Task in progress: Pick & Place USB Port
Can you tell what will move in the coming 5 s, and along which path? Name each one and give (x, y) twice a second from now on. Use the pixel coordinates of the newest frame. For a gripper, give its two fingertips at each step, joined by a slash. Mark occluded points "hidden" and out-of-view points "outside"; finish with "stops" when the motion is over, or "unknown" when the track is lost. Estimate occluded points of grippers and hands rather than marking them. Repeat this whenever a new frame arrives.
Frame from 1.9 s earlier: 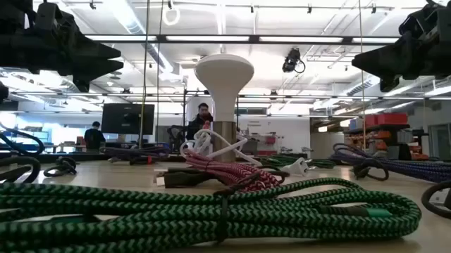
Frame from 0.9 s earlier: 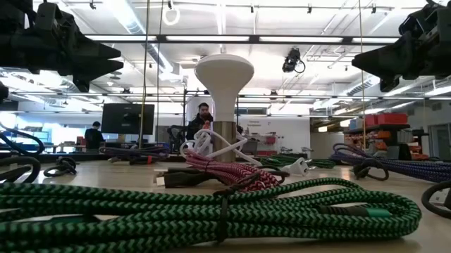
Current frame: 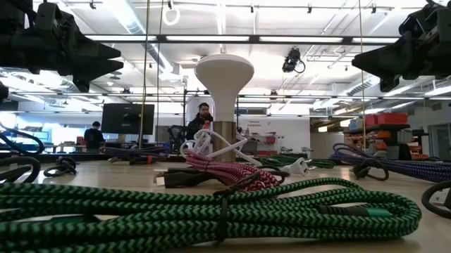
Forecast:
robot's left gripper: (123, 65)/(120, 55) (123, 65)/(120, 55) (123, 65)/(120, 55) (123, 68)/(121, 57) (126, 83)/(127, 73) (125, 87)/(128, 78) stops
robot's right gripper: (355, 59)/(352, 63) (355, 59)/(352, 63) (354, 48)/(352, 52) outside/(364, 2) (299, 22)/(301, 23) (314, 102)/(315, 101) (312, 137)/(314, 136) (306, 156)/(314, 152) (305, 161)/(315, 155) (309, 162)/(319, 156) (314, 168)/(319, 164)

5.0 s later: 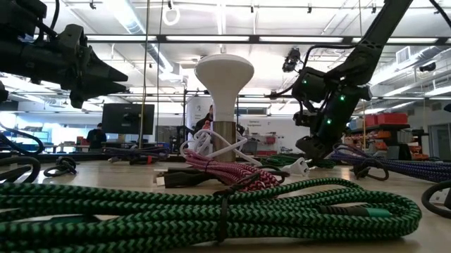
green braided USB cable: (304, 162) (306, 161) (285, 126) (278, 95) (268, 57) (309, 16) hidden (438, 24) hidden hidden hidden
robot's left gripper: (125, 89)/(127, 79) (125, 89)/(127, 79) (125, 88)/(127, 79) (127, 80)/(128, 69) (127, 80)/(128, 70) (127, 80)/(128, 70) (127, 80)/(128, 69) (127, 80)/(128, 69) (127, 80)/(127, 69) (125, 79)/(121, 65) (125, 80)/(121, 67)
robot's right gripper: (314, 168)/(319, 164) (313, 159)/(313, 159) (291, 126)/(291, 126) (274, 94)/(274, 94) (271, 61)/(271, 61) (300, 9)/(300, 9) outside outside outside stops

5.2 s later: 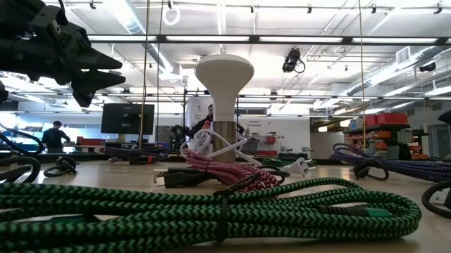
green braided USB cable: (286, 163) (286, 163) (286, 163) (286, 163) (286, 163) (286, 163) (286, 163) (286, 163) (286, 163) (287, 141) (287, 113)
robot's left gripper: (124, 80)/(121, 67) (124, 81)/(121, 68) (124, 82)/(121, 70) (124, 83)/(121, 70) (124, 86)/(122, 73) (124, 88)/(123, 77) stops
robot's right gripper: outside outside (444, 79)/outside (351, 95)/(359, 91) (272, 117)/(279, 119) (267, 143)/(274, 147) (272, 148)/(276, 149) (274, 150)/(278, 150) (271, 161)/(276, 158) (274, 164)/(274, 163) (261, 131)/(262, 130)

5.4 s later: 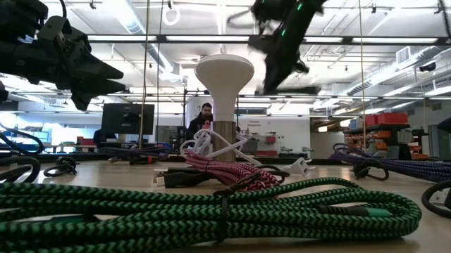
green braided USB cable: (288, 91) (353, 51) (419, 11) hidden hidden hidden hidden hidden hidden hidden hidden
robot's right gripper: (269, 86)/(269, 87) (334, 40)/(334, 40) (430, 10)/(432, 10) outside outside outside outside outside (384, 86)/(401, 84) (389, 134)/(406, 129) (372, 162)/(388, 163)

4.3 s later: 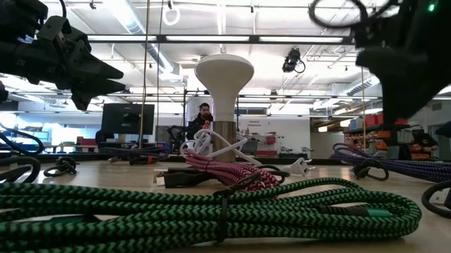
purple braided USB cable: (397, 164) (397, 164) (397, 164) (401, 137) (405, 109) (428, 57) hidden hidden hidden hidden hidden
robot's right gripper: (389, 125)/(406, 119) (379, 144)/(395, 143) (377, 172)/(388, 171) (369, 158)/(369, 158) (421, 106)/(421, 106) outside outside stops

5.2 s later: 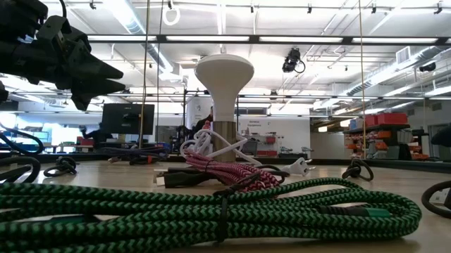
purple braided USB cable: (135, 153) (135, 153) (135, 153) (135, 153) (135, 153) (134, 153) (131, 156) (133, 161) (128, 161) (121, 160) (121, 160)
robot's left gripper: (124, 88)/(122, 77) (124, 88)/(122, 77) (125, 96)/(126, 89) (138, 115)/(138, 117) (157, 134)/(155, 140) (158, 144)/(154, 152) (156, 147)/(154, 153) (158, 153)/(157, 154) (148, 162)/(150, 167) (164, 153)/(164, 154) (144, 150)/(149, 155)
robot's right gripper: outside outside (321, 84)/(328, 88) (284, 79)/(288, 82) (276, 74)/(279, 77) (276, 72)/(279, 75) (275, 69)/(278, 72) (275, 69)/(278, 72) (275, 68)/(278, 71) (277, 77)/(280, 80) (284, 85)/(286, 88)

